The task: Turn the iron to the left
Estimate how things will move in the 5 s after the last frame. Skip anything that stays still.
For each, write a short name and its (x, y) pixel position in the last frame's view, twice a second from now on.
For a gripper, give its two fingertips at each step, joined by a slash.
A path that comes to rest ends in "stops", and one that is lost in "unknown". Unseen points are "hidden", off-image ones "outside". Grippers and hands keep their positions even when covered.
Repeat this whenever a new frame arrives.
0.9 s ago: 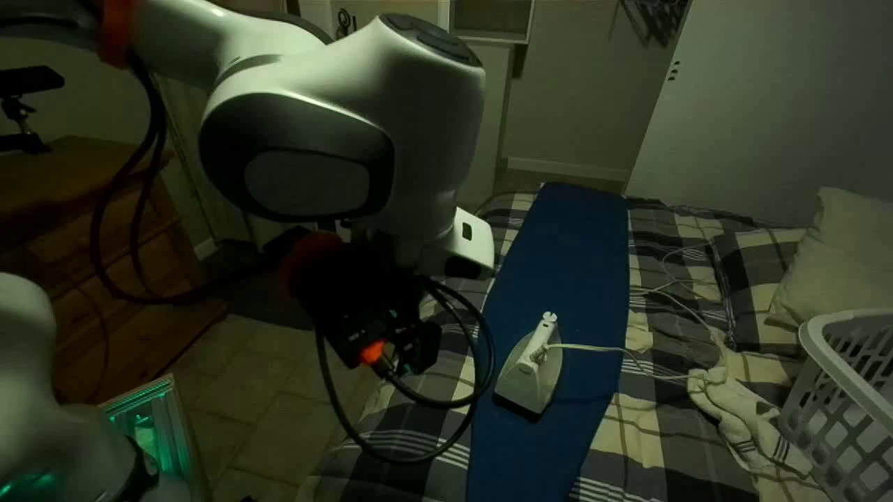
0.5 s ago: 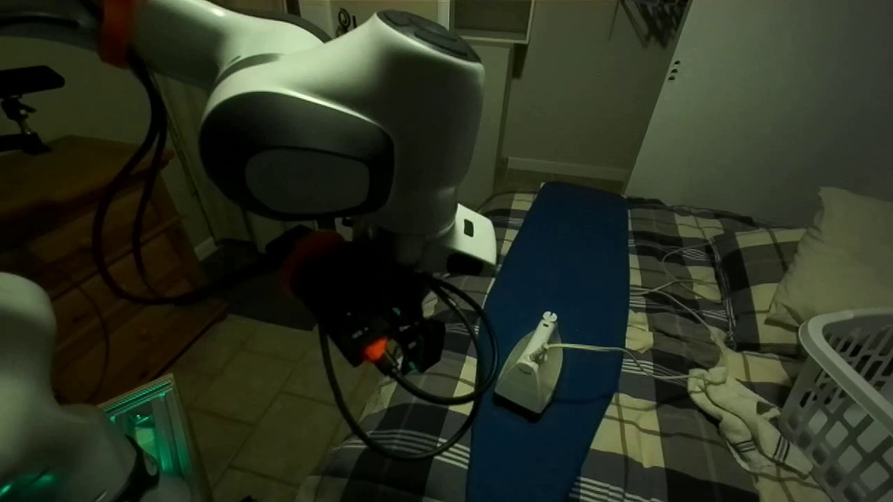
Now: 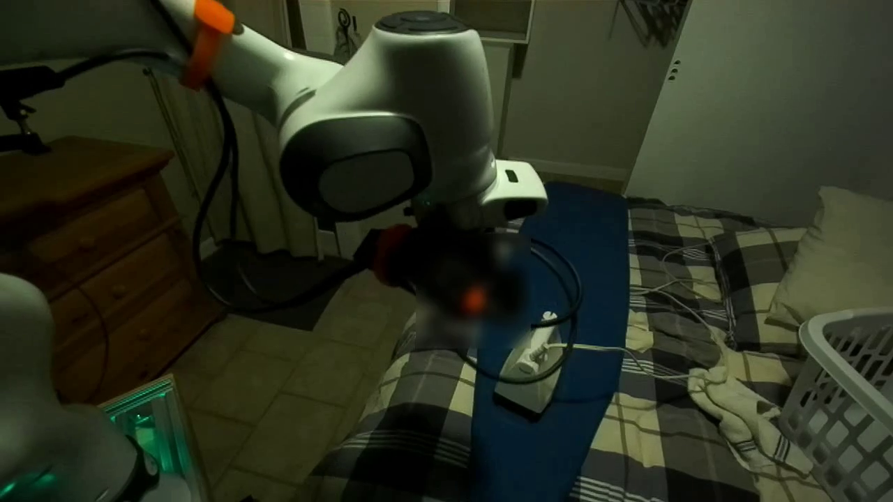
white clothes iron: (530, 368) (530, 368) (530, 368) (530, 368) (529, 367) (529, 367) (530, 362) (535, 366) (550, 375) stops
gripper: (502, 323)/(451, 296) (526, 299)/(477, 288) (541, 314)/(495, 304) (555, 338)/(512, 326) (547, 340)/(525, 333) (545, 340)/(530, 335) (546, 335)/(530, 332) (546, 340)/(530, 341) (560, 347)/(546, 354) (555, 329)/(545, 340) (571, 311)/(554, 338)

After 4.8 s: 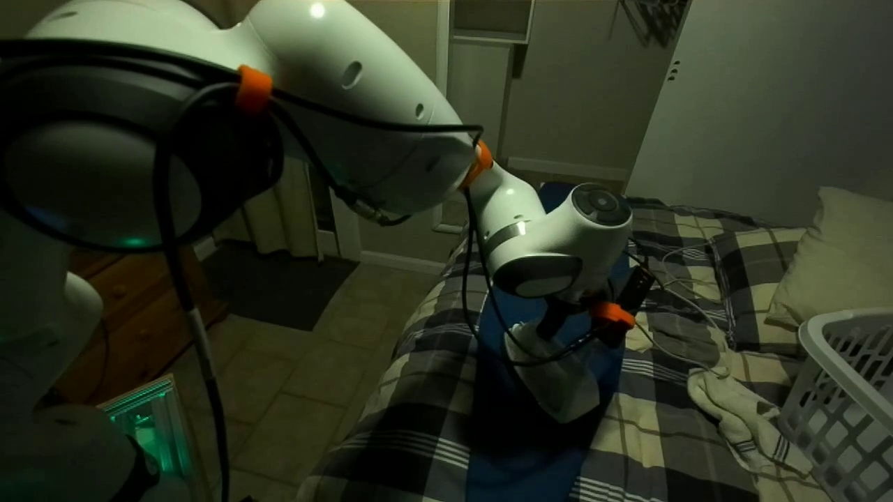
gripper: (561, 318)/(548, 337) (591, 315)/(565, 347) (571, 318)/(541, 342) (570, 325)/(540, 348) (568, 334)/(553, 350) (565, 336)/(558, 349) (560, 334)/(556, 347) (569, 317)/(562, 342) (602, 261)/(578, 293) (590, 236)/(548, 254) (562, 255)/(513, 257)

